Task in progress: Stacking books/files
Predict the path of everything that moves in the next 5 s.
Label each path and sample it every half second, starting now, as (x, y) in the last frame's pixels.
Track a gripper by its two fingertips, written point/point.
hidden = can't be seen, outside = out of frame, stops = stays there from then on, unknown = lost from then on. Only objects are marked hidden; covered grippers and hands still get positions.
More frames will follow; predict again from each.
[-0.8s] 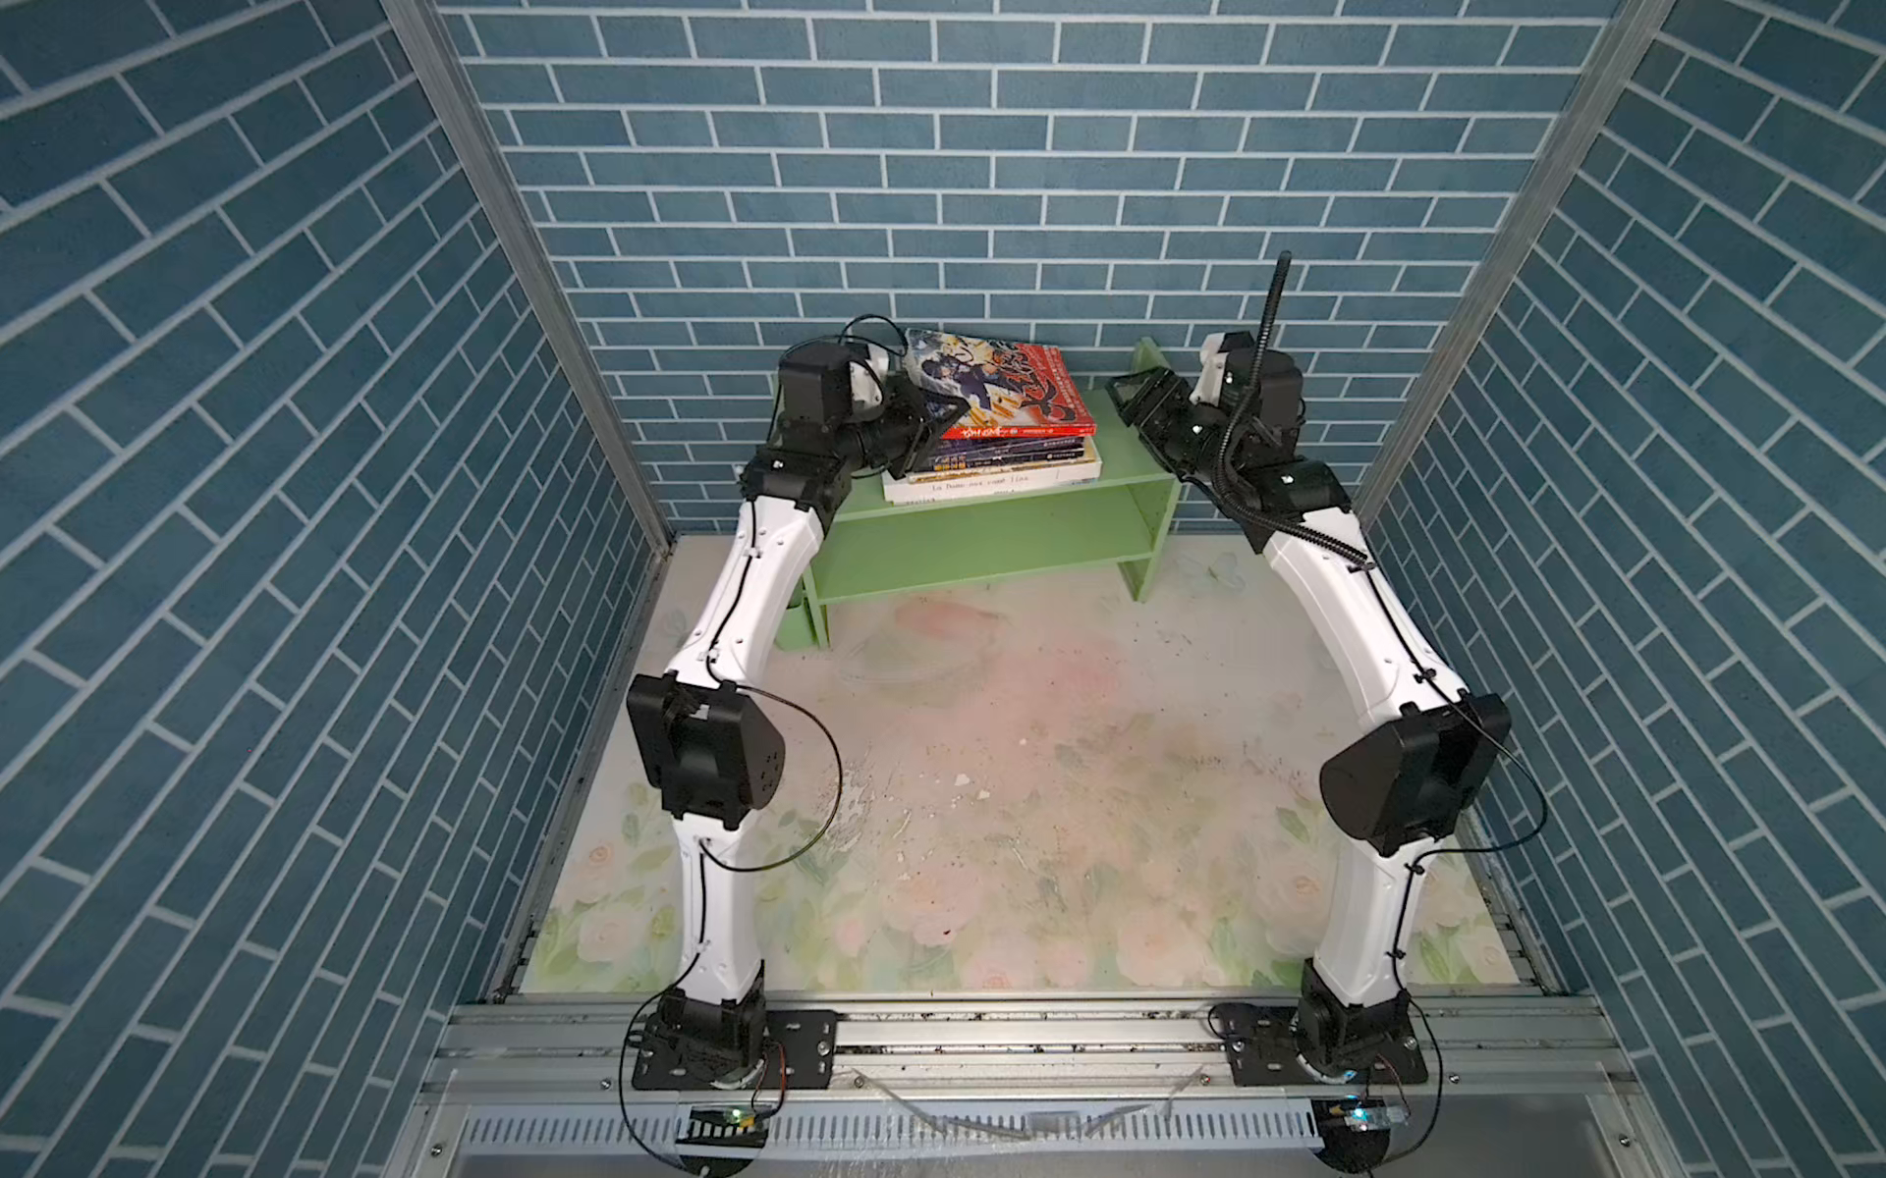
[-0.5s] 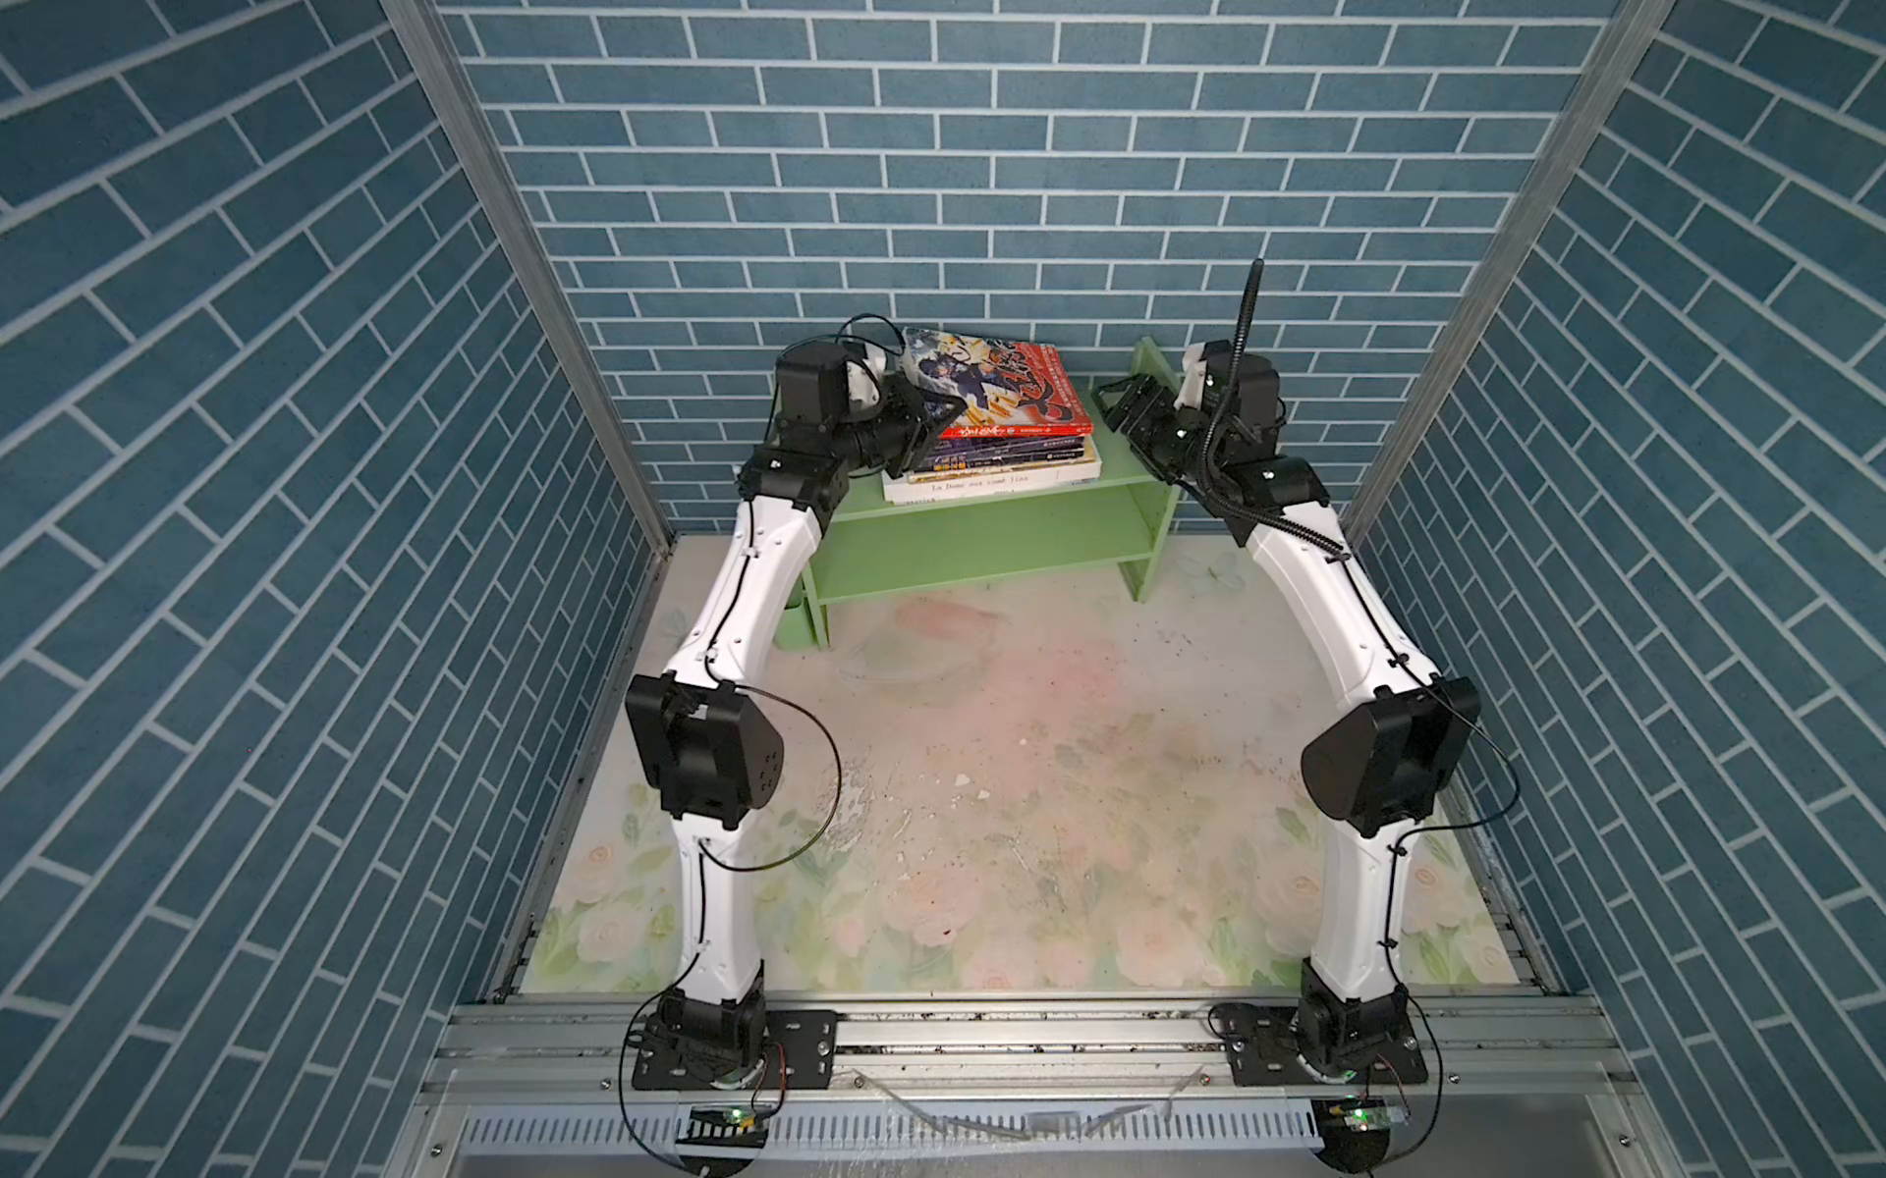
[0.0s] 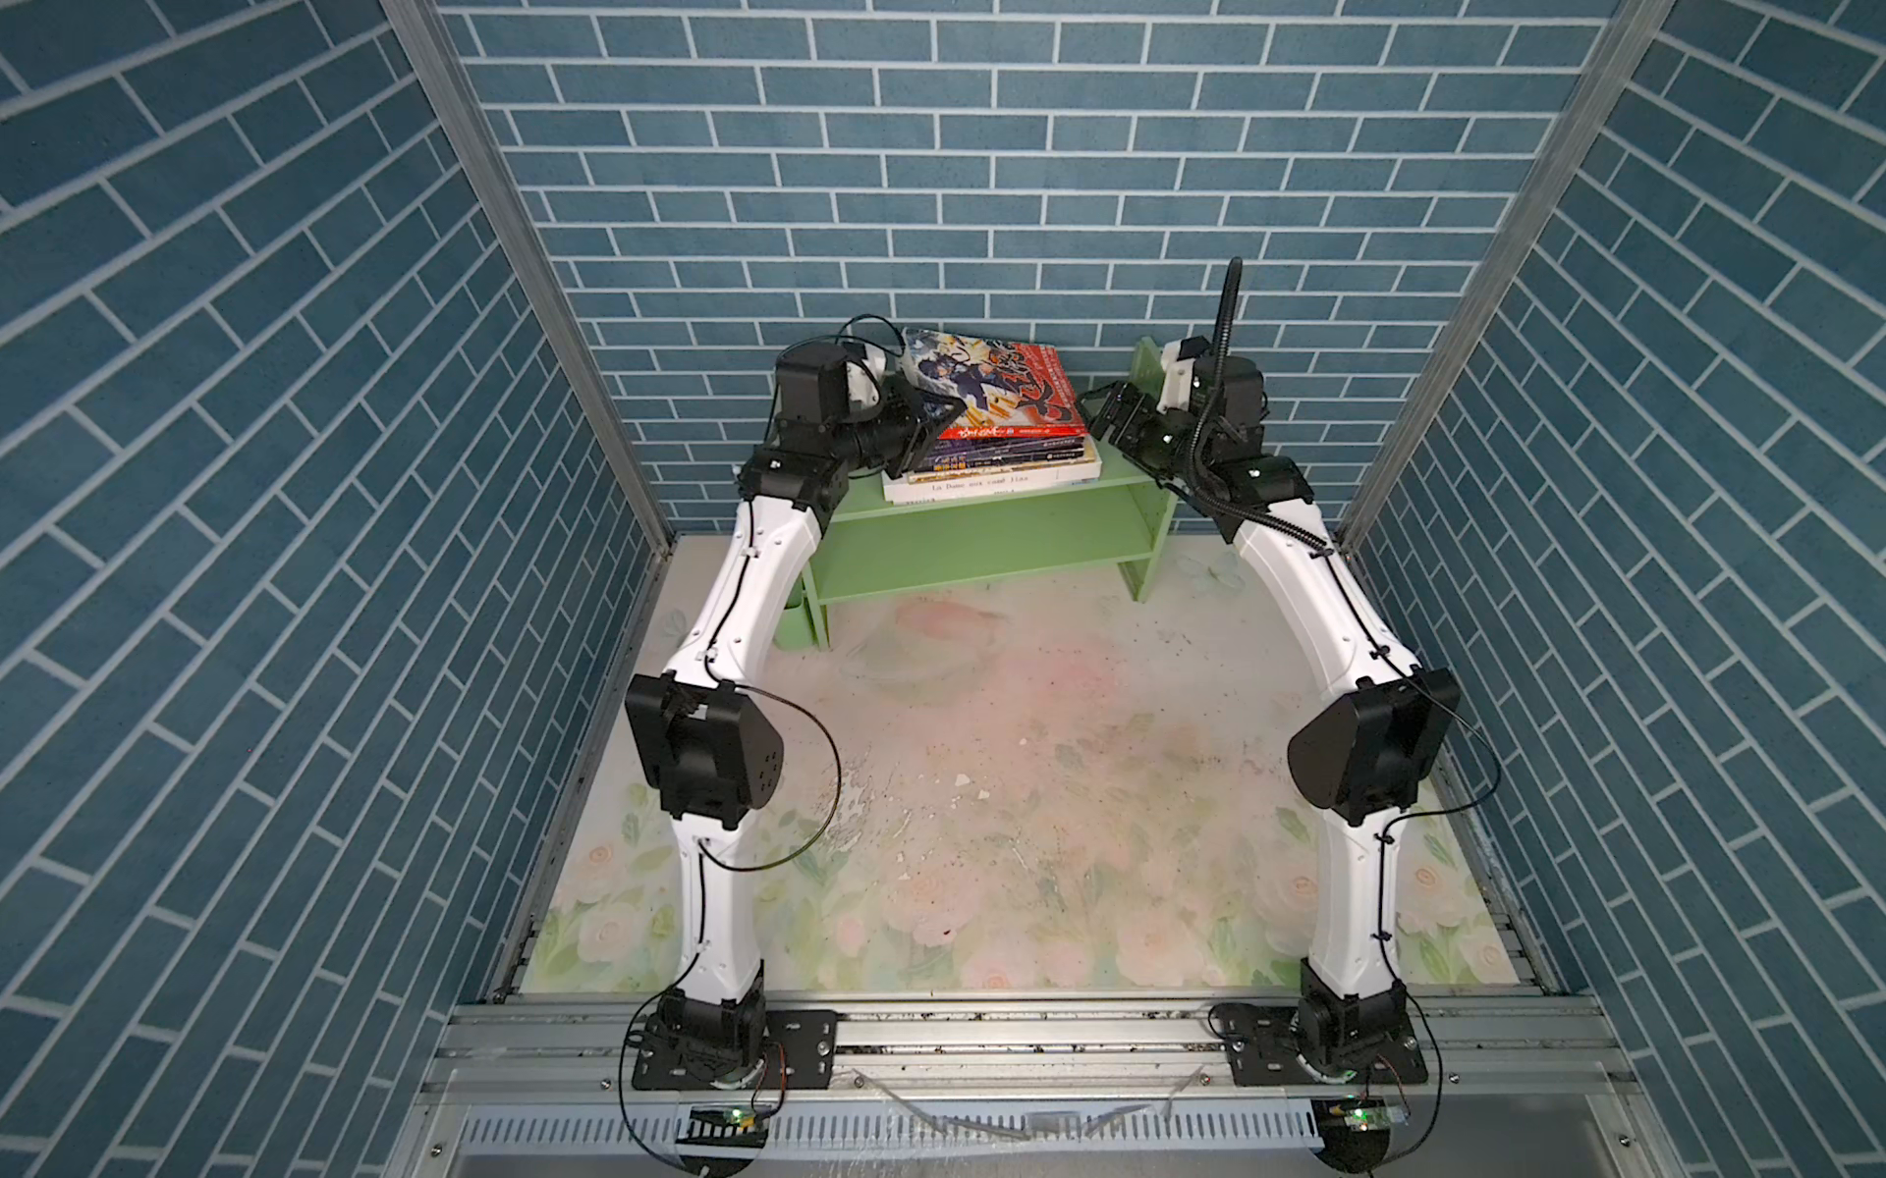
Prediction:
robot's left gripper: (958, 412)/(961, 403) (957, 414)/(960, 406) (934, 433)/(962, 385) (899, 406)/(929, 354) (889, 440)/(941, 400) (886, 496)/(953, 492) (897, 464)/(957, 472) (908, 461)/(955, 472) (913, 456)/(945, 464) (913, 460)/(939, 465) (904, 473)/(942, 480)

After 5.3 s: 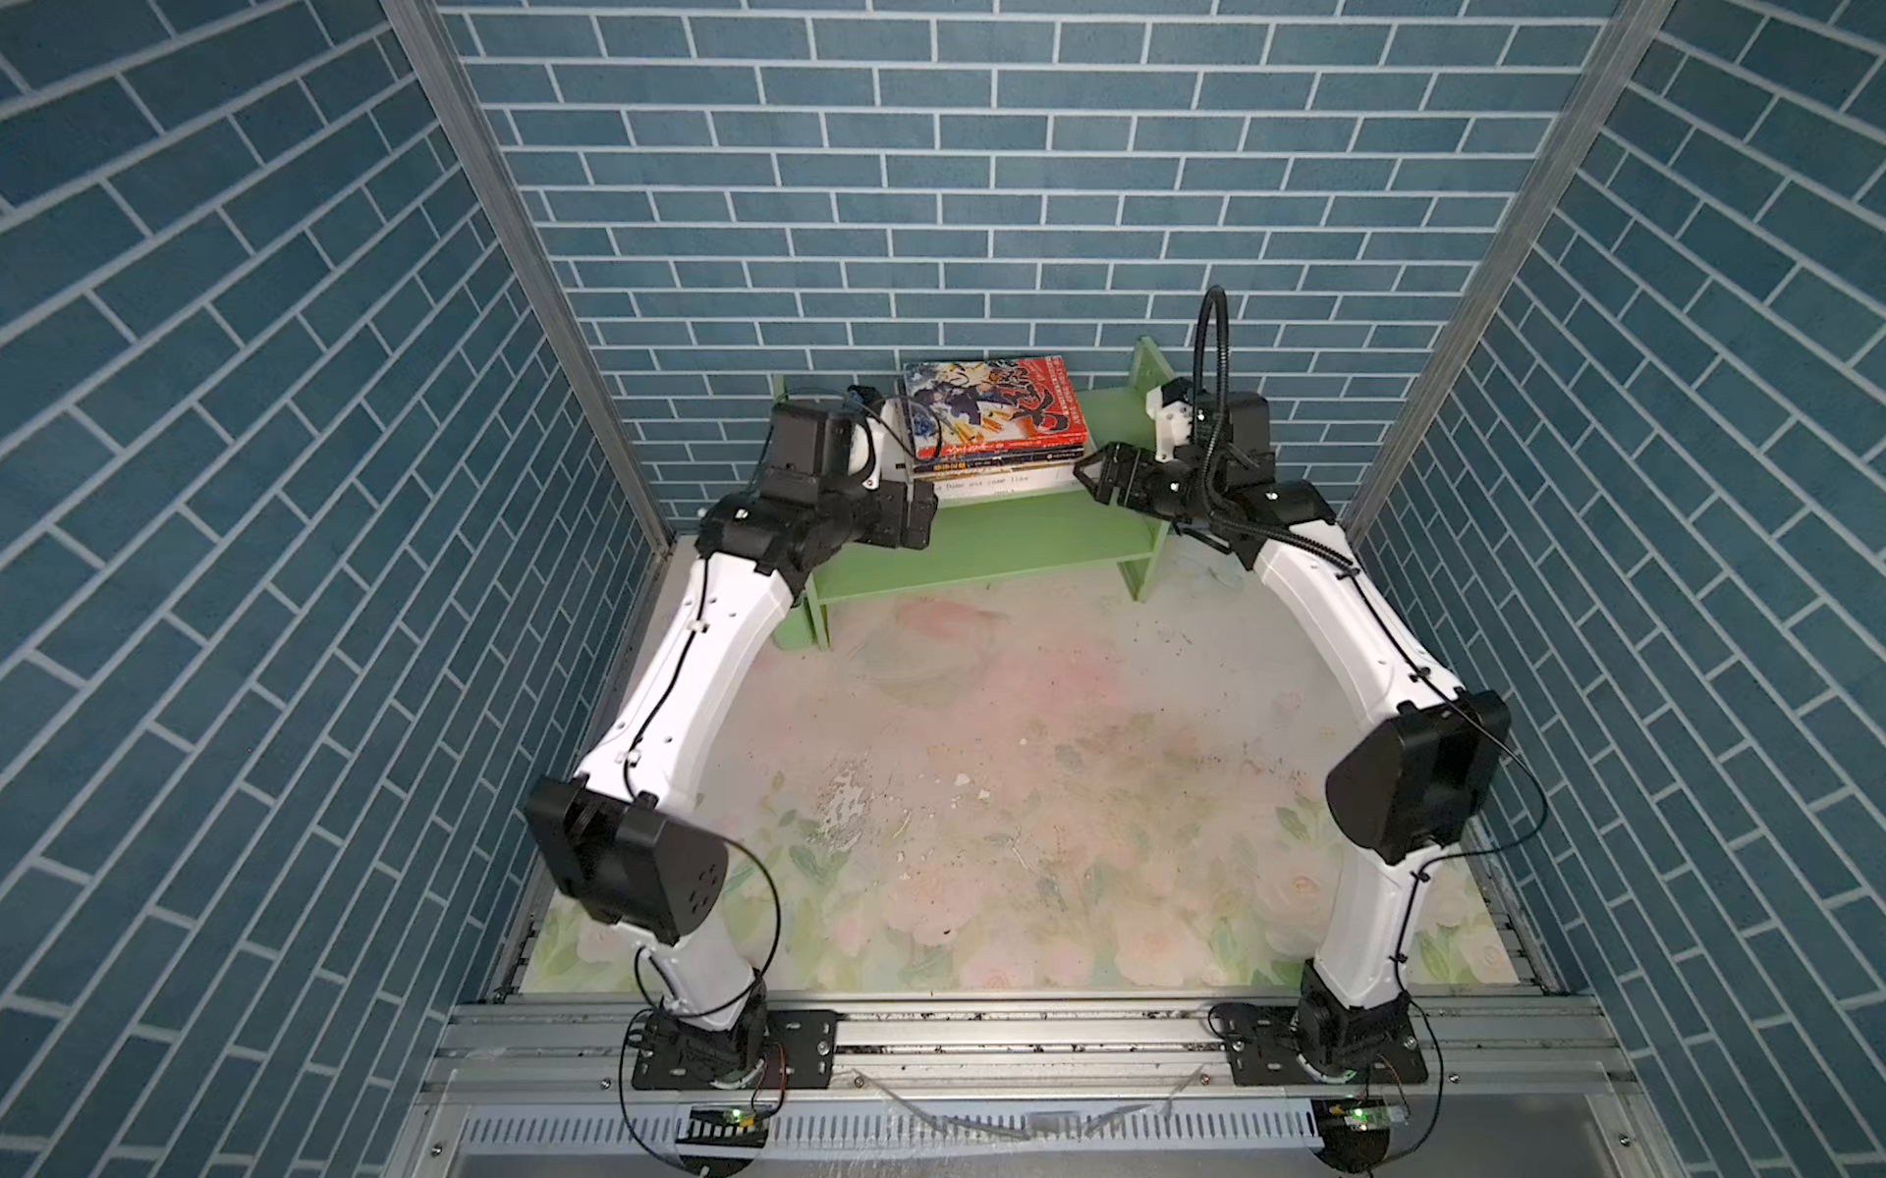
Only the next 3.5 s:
robot's left gripper: (858, 491)/(933, 503) (722, 633)/(804, 620) (682, 754)/(763, 741) (720, 713)/(793, 706) (717, 695)/(791, 686) stops
robot's right gripper: (1076, 468)/(1123, 481) (1245, 602)/(1322, 628) (1319, 727)/(1403, 762) (1295, 701)/(1375, 727) (1270, 701)/(1345, 715) (1290, 688)/(1364, 706) (1275, 690)/(1349, 706) (1274, 690)/(1348, 706)

